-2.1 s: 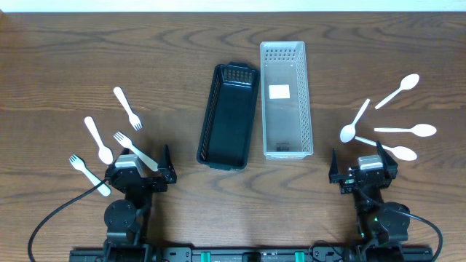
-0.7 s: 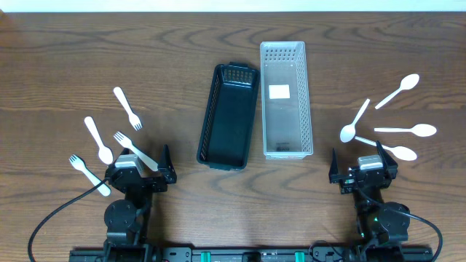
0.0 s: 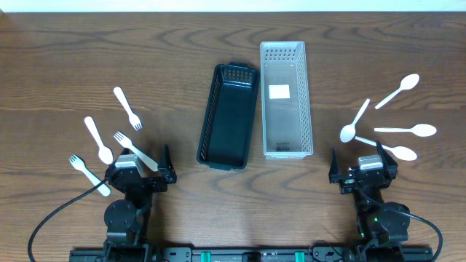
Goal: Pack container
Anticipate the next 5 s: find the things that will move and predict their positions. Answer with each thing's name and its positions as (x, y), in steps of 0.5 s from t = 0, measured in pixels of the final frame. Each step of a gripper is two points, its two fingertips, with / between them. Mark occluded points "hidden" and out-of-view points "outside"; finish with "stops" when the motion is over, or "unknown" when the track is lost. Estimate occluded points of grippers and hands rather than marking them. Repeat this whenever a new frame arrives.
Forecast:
clear plastic basket: (285, 100) (285, 100) (285, 100) (285, 100) (285, 100) (285, 100) (285, 100) (280, 100) (275, 100) stops
robot's left gripper: (127, 149)/(165, 147) (127, 149)/(165, 147) (131, 150)/(166, 147) (119, 129)/(161, 125) (153, 134)/(167, 133) (168, 141)/(169, 141) (191, 141)/(192, 141) (198, 145)/(199, 145) (195, 145)/(195, 145) (179, 159)/(180, 159) (210, 192)/(210, 192)
robot's right gripper: (334, 150)/(375, 142) (334, 150)/(375, 142) (330, 149)/(368, 144) (331, 131)/(370, 126) (343, 109)/(344, 108) (330, 126)/(330, 126) (319, 131)/(319, 131) (299, 137)/(301, 137) (321, 136)/(324, 135) (341, 114)/(341, 114) (349, 108)/(349, 108)

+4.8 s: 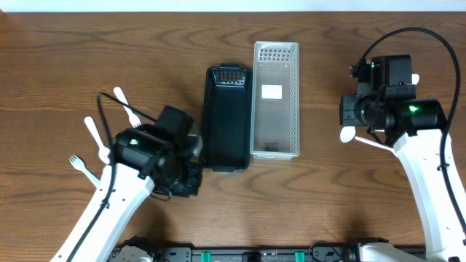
white plastic spoon: (354, 122) (354, 122) (354, 122) (354, 122) (354, 122) (354, 122) (354, 122) (354, 122) (354, 122) (345, 114) (329, 95)
robot's left gripper: (193, 188)/(194, 188) (216, 194)/(216, 194) (221, 181)/(222, 181) (214, 178)/(214, 178) (207, 184)/(207, 184) (179, 161)/(207, 168) (141, 153)/(183, 154) (126, 154)/(168, 148) stops
robot's right gripper: (349, 106)/(349, 106) (349, 110)/(349, 110) (349, 111)/(349, 111) (349, 111)/(349, 111) (348, 113)/(351, 113) (342, 118)/(367, 123) (372, 75)/(405, 92) (346, 107)/(374, 119) (339, 118)/(363, 128) (347, 122)/(352, 125) (350, 123)/(350, 123)

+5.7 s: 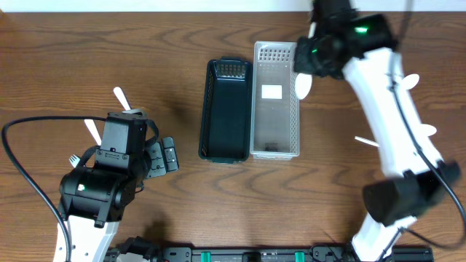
white plastic spoon: (307, 67) (278, 102) (269, 109) stops
white plastic spoon: (399, 90) (399, 90) (399, 90) (399, 90) (399, 90) (399, 90) (399, 90) (398, 94) (398, 99) (341, 101) (284, 104)
robot's right gripper: (305, 65)/(306, 65) (270, 102)/(279, 103) (298, 74)/(320, 79) (407, 56)/(426, 75) (405, 80)/(420, 96) (399, 86)/(413, 101) (396, 83)/(409, 98) (398, 92)/(401, 96) (397, 98)/(398, 99) (362, 59)/(363, 59) (278, 90)/(279, 90)

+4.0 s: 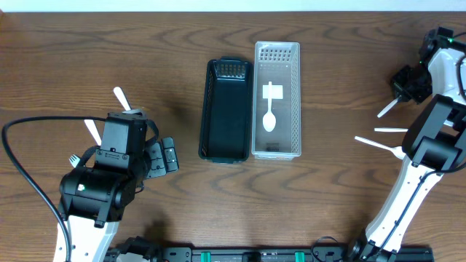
white plastic spoon: (398, 99) (341, 101) (284, 104) (269, 111) (263, 119) (261, 122) stops
white plastic spoon: (408, 130) (408, 130) (408, 130) (408, 130) (408, 130) (408, 130) (408, 130) (408, 130) (408, 130) (407, 128) (397, 112)
robot's right gripper: (397, 98)/(398, 99) (362, 59)/(363, 59) (278, 90)/(279, 90) (264, 112)/(279, 112) (361, 41)/(393, 71) (425, 95)/(434, 130) (417, 114)/(423, 141) (415, 115)/(420, 141) (410, 122)/(413, 136) (406, 134)/(407, 136) (409, 105)/(409, 105)

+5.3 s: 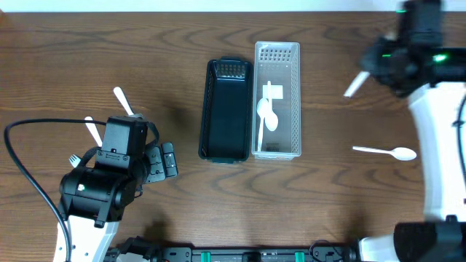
white plastic spoon: (371, 65) (287, 99) (282, 119) stops
white plastic spoon: (387, 152) (387, 152) (387, 152) (387, 152) (387, 152) (388, 152) (388, 149) (389, 146) (386, 151) (338, 89) (287, 100)
robot's right gripper: (366, 61)/(366, 61) (286, 95)/(286, 95) (272, 106)/(287, 106) (396, 69)/(415, 91) (404, 110)/(410, 137) (387, 130)/(394, 154) (383, 134)/(390, 153) (383, 142)/(385, 149) (384, 149)/(384, 150) (343, 82)/(343, 82) (278, 100)/(279, 100)

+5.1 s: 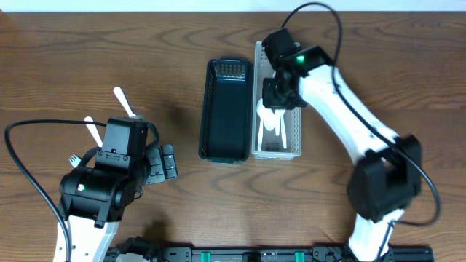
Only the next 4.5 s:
white plastic spoon: (277, 106) (273, 114) stops
white plastic fork: (127, 108) (127, 108) (127, 108) (127, 108) (127, 108) (127, 108) (128, 108) (129, 107) (128, 108) (173, 95)
robot's left gripper: (128, 163)/(169, 157) (126, 166)/(168, 160) (94, 103)/(137, 87) (101, 100)/(131, 83) (114, 113)/(142, 97) (120, 117)/(147, 100) (121, 117)/(144, 103) (129, 112)/(136, 108) (131, 111)/(133, 110) (172, 69)/(173, 69)
robot's right gripper: (276, 106)/(279, 106) (269, 103)/(288, 102) (346, 72)/(377, 79) (373, 71)/(403, 82) (376, 71)/(407, 82) (378, 71)/(409, 83) (379, 71)/(409, 83) (380, 72)/(409, 83) (383, 71)/(413, 82) (386, 71)/(416, 82)

